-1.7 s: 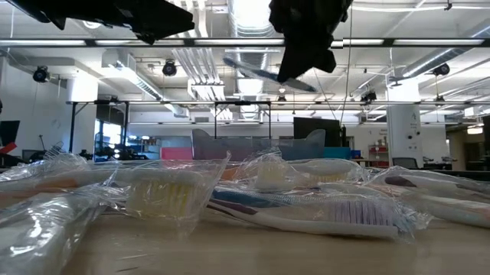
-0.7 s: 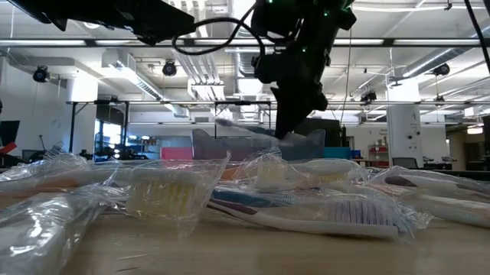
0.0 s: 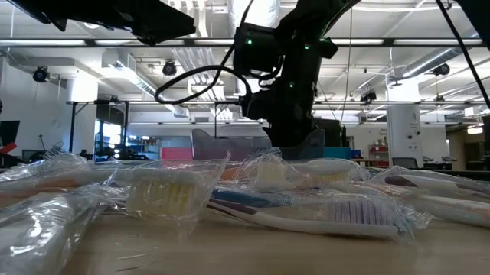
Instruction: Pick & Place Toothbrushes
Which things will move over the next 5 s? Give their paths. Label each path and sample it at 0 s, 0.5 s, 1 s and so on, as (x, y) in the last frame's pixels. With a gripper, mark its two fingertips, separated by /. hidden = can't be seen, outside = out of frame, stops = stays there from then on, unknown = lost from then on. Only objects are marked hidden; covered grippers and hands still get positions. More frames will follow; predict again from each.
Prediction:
robot's right gripper: (277, 176)/(278, 176) (276, 170)/(281, 171) (268, 118)/(275, 123) (278, 49)/(280, 54) outside outside outside outside (364, 38)/(364, 38) (385, 72)/(385, 72) (409, 88)/(409, 88)

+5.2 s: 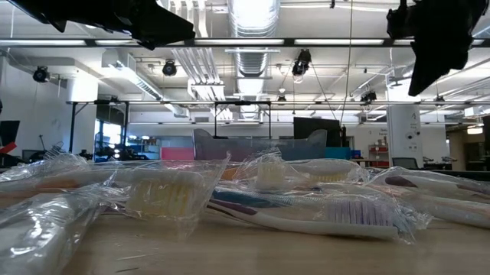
black wrapped toothbrush: hidden hidden hidden hidden hidden hidden hidden hidden (407, 66) (381, 5) hidden
robot's left gripper: (195, 35)/(193, 28) (195, 35)/(193, 29) (195, 36)/(193, 29) (195, 39)/(194, 32) (198, 46)/(196, 40) (198, 47)/(196, 40) (198, 47)/(196, 40) (198, 47)/(196, 39) (198, 48)/(197, 38) (197, 49)/(197, 39) (196, 52)/(197, 38)
robot's right gripper: (412, 97)/(412, 97) (443, 113)/(443, 113) (446, 109)/(445, 109) (467, 138)/(465, 140) (463, 168)/(465, 168) (467, 192)/(469, 192) (469, 197)/(469, 196) (459, 174)/(459, 174) (385, 43)/(384, 44) outside outside

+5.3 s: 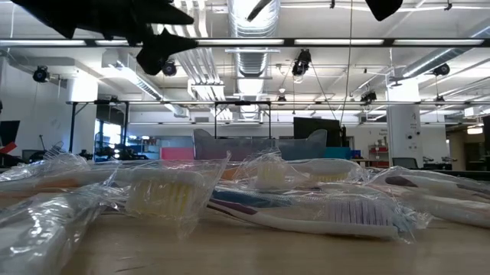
black wrapped toothbrush: (264, 4) (264, 3) (260, 3) (257, 3) (259, 4) (260, 4) (266, 11) (260, 38) (227, 56) (213, 67) (205, 77)
robot's left gripper: (198, 43)/(193, 21) (219, 45)/(212, 17) (247, 31)/outside (278, 17)/outside (277, 9)/outside (274, 2)/outside (273, 10)/(272, 5) (259, 52)/(259, 49) (214, 72)/(215, 72) (205, 81)/(206, 81) (196, 91)/(198, 91)

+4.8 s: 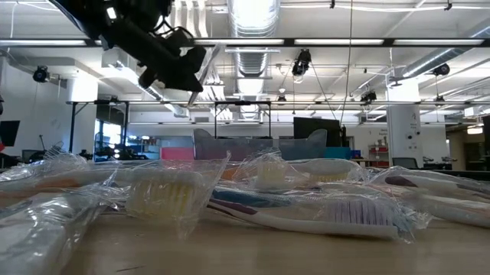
black wrapped toothbrush: (205, 74) (205, 81) (207, 95) (209, 114) (212, 134) hidden hidden hidden hidden hidden hidden
robot's left gripper: (199, 91)/(201, 90) (197, 91)/(199, 90) (200, 97)/(202, 96) (197, 118)/(200, 117) (206, 139)/(209, 138) (196, 151)/(199, 150) (193, 157)/(196, 156) (192, 159)/(196, 158) (192, 160)/(198, 158) (191, 160)/(201, 157) (208, 144)/(217, 137)

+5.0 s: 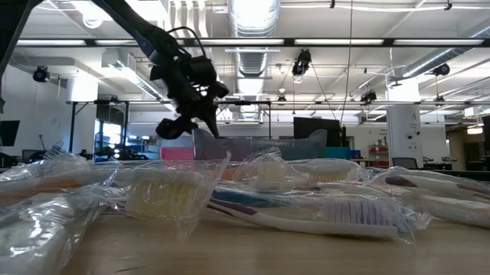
robot's left gripper: (208, 144)/(217, 137) (215, 109)/(221, 101) (206, 40)/(210, 30) (201, 9)/outside (196, 21)/(196, 12) (188, 51)/(184, 43) (186, 53)/(169, 48) (210, 51)/(191, 42) (206, 112)/(188, 108) (201, 161)/(184, 162) (200, 183)/(185, 187)

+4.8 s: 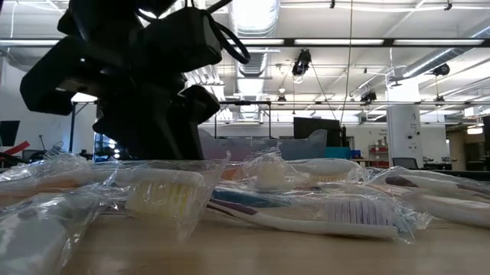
orange wrapped toothbrush: (264, 173) (263, 147) (265, 55) (253, 25) (218, 9) (227, 4) (254, 6) (261, 7) (268, 8) (278, 34) (286, 60)
robot's left gripper: (201, 178)/(184, 182) (203, 150)/(200, 151) (230, 53)/(230, 53) (229, 19)/(229, 19) outside outside outside outside outside (214, 10)/(207, 1) (207, 9)/outside
robot's right gripper: outside outside (361, 20)/(361, 20) (343, 35)/(345, 36) outside outside outside outside outside (288, 22)/(289, 22) (280, 67)/(281, 68)

